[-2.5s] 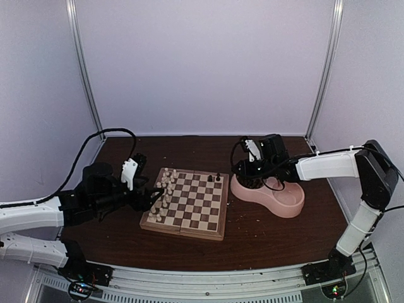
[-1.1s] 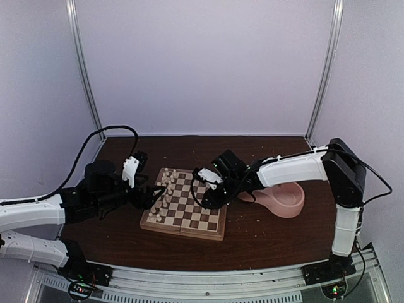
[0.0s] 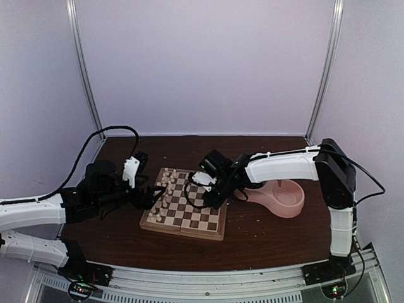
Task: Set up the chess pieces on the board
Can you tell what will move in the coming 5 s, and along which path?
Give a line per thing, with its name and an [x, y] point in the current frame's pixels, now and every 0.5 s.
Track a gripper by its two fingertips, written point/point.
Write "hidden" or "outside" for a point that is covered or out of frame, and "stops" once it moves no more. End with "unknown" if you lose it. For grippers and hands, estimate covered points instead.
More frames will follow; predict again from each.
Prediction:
dark chess bishop: hidden hidden hidden hidden [205, 201] [199, 209] stops
left gripper: [165, 188]/[162, 193] [172, 193]/[170, 197] [179, 195]/[177, 198] [186, 193]/[185, 196] [192, 198]/[191, 201] [196, 200]/[195, 204] [197, 202]/[196, 205] [198, 203]/[196, 206] [200, 204]/[198, 207] [204, 206]/[201, 210] [204, 208]/[201, 211]
right gripper: [205, 201]/[206, 205] [205, 199]/[206, 203] [214, 186]/[214, 190] [212, 193]/[213, 196] [205, 200]/[205, 203] [199, 207]/[198, 210] stops

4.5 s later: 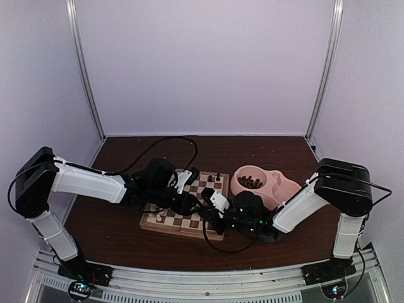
left gripper: [204, 206]/[201, 210] [204, 208]/[201, 211] [203, 208]/[201, 211] [204, 208]/[201, 211] [204, 209]/[201, 212] [203, 209]/[201, 212] [202, 208]/[200, 211] [204, 210]/[201, 214] [203, 210]/[200, 215] [191, 200]/[188, 204] [179, 188]/[176, 193]
right gripper: [199, 210]/[199, 213] [199, 210]/[199, 213] [200, 211]/[199, 214] [201, 211]/[200, 215] [202, 211]/[201, 215] [202, 211]/[202, 215] [205, 208]/[204, 214] [212, 197]/[214, 202] [223, 190]/[224, 195] [217, 192]/[218, 198] [203, 209]/[204, 216]

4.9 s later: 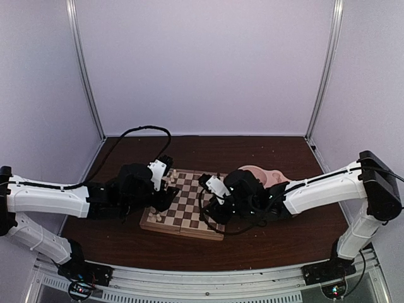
dark chess bishop: [201, 216] [201, 216] [203, 213] hidden hidden hidden hidden hidden hidden hidden [217, 188]
right gripper: [203, 208]/[205, 215] [201, 214]/[201, 220] [202, 211]/[202, 216] [209, 199]/[209, 203] [216, 186]/[217, 191] [214, 188]/[216, 193] [214, 188]/[215, 193] [213, 188]/[215, 193] [213, 187]/[215, 193] [221, 184]/[223, 191] [241, 181]/[243, 186]

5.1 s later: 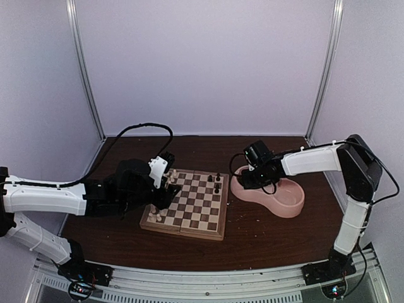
dark chess pawn: hidden hidden hidden hidden [246, 186] [246, 186] [246, 186] hidden [246, 179] [244, 178] [240, 175]
right gripper: [241, 181]/[244, 187] [241, 182]/[244, 187] [242, 183]/[245, 188] [245, 182]/[248, 188] [246, 181]/[249, 186] [245, 178]/[248, 184] [243, 179]/[245, 185] [241, 183]/[244, 188] [244, 180]/[246, 184] [243, 175]/[245, 179] [239, 172]/[240, 177]

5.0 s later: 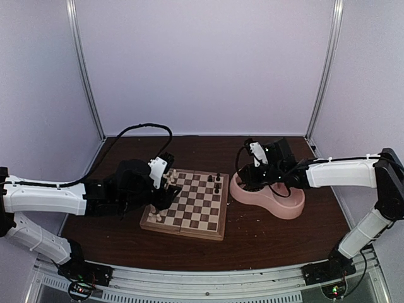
dark chess pawn: [239, 175] [207, 199] [196, 209] [198, 211] [198, 211] hidden hidden hidden hidden hidden hidden
left gripper: [182, 187]/[179, 192] [173, 181]/[170, 185] [172, 181]/[169, 186] [174, 184]/[171, 189] [184, 191]/[181, 196] [194, 198]/[191, 204] [203, 204]/[199, 213] [203, 208]/[198, 214] [204, 204]/[199, 210] [205, 182]/[200, 189] [209, 182]/[204, 189]
right gripper: [239, 172]/[240, 177] [206, 197]/[207, 201] [196, 206]/[196, 211] [197, 206]/[199, 212] [217, 188]/[219, 195] [233, 174]/[235, 184] [241, 169]/[242, 182] stops

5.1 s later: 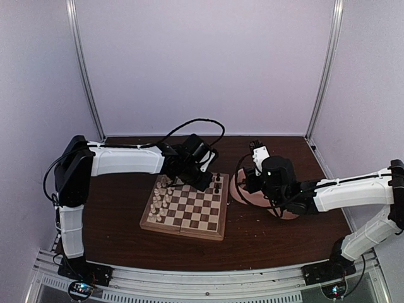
left gripper: [210, 182]/[206, 189] [213, 182]/[208, 188] [214, 183]/[209, 188] [213, 183]/[208, 189] [213, 182]/[208, 188] [213, 182]/[208, 188] [214, 182]/[207, 189] [205, 178]/[198, 187] [195, 177]/[188, 186] [186, 185]/[181, 192] [187, 183]/[181, 190]
right gripper: [244, 169]/[244, 182] [244, 169]/[244, 182] [244, 169]/[244, 182] [244, 169]/[244, 182] [244, 169]/[244, 182] [244, 169]/[244, 182] [244, 169]/[244, 182] [246, 171]/[247, 182] [245, 175]/[247, 184] [239, 182]/[243, 189] [244, 182]/[247, 188]

